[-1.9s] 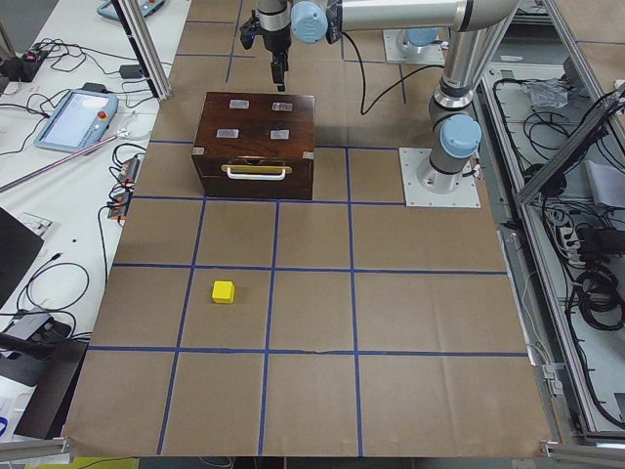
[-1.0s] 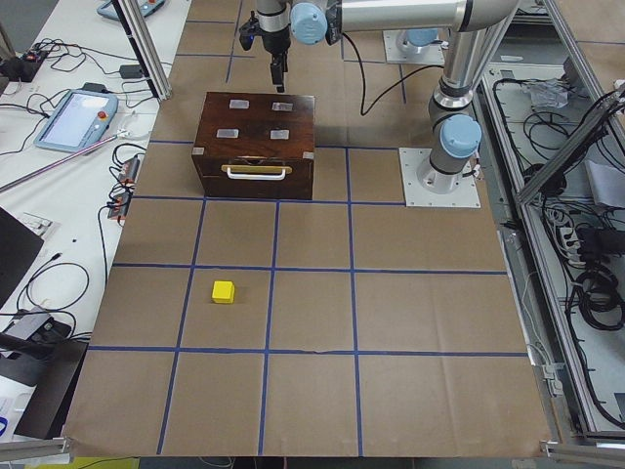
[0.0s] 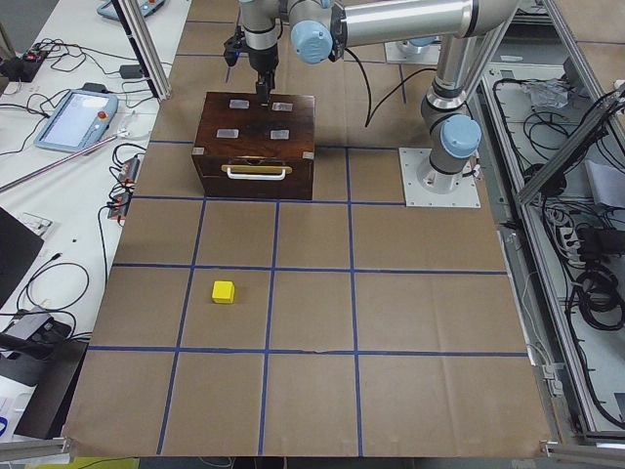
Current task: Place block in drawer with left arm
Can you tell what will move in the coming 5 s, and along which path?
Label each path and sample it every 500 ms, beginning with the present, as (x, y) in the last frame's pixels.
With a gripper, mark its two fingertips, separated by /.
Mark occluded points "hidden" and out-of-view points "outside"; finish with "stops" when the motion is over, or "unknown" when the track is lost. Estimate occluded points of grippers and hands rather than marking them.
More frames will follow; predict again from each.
robot's left gripper: (267, 110)/(272, 90) (262, 152)/(266, 128) (250, 190)/(253, 164) (252, 208)/(254, 181) (251, 206)/(251, 177) (253, 204)/(251, 175) (258, 204)/(256, 175) (258, 201)/(256, 173) (258, 203)/(257, 174) (257, 206)/(256, 177) (255, 213)/(255, 185)

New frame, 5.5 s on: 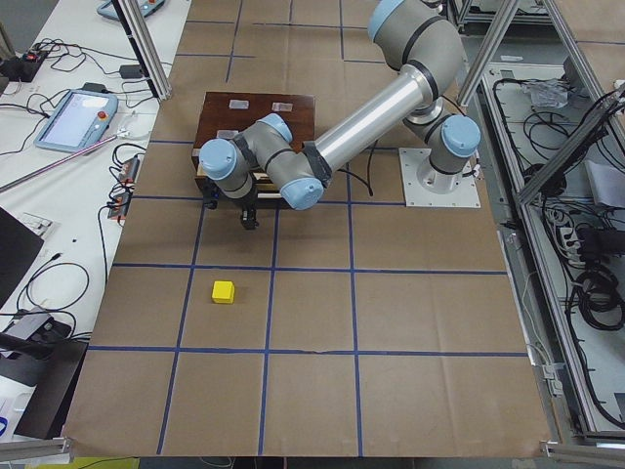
wooden drawer with white handle: (254, 165) (254, 173) (254, 179) (253, 185) (253, 191) stops
robot's left gripper: (256, 224)/(256, 196) (257, 235)/(257, 207) (258, 244)/(258, 216) (257, 251)/(258, 223) (258, 258)/(259, 229) (258, 260)/(259, 232) (246, 265)/(248, 236) (227, 287)/(232, 257) (217, 302)/(223, 273) (220, 305)/(225, 277) (222, 302)/(225, 281)

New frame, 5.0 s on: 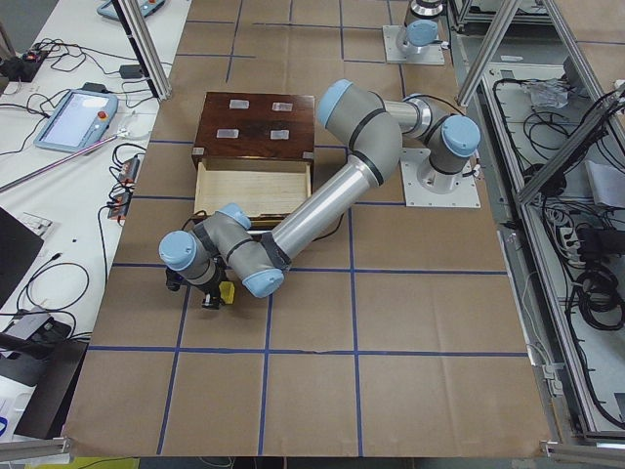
yellow block: (224, 292) (231, 256) (239, 221) (249, 196) (258, 185) (256, 188) stops
robot's left gripper: (222, 303)/(226, 281) (219, 286)/(222, 268) (232, 242)/(233, 224) (253, 198)/(254, 182) (257, 195)/(258, 180) (255, 198)/(256, 183) (254, 201)/(255, 186) (254, 204)/(255, 183) (249, 198)/(251, 171) (259, 163)/(259, 137) (270, 108)/(270, 86)

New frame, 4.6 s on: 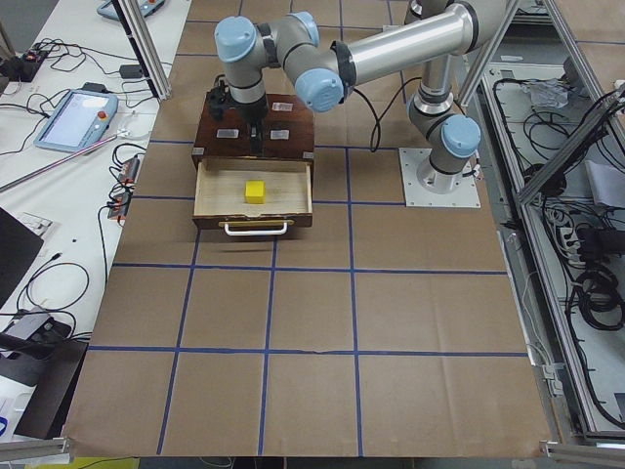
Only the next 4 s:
robot's left gripper: (261, 156)/(261, 130) (272, 103)/(272, 81) (283, 89)/(285, 69) (287, 88)/(289, 68) (288, 90)/(290, 70) (288, 92)/(290, 72) (290, 92)/(292, 72) (298, 92)/(299, 73) (300, 91)/(302, 72)

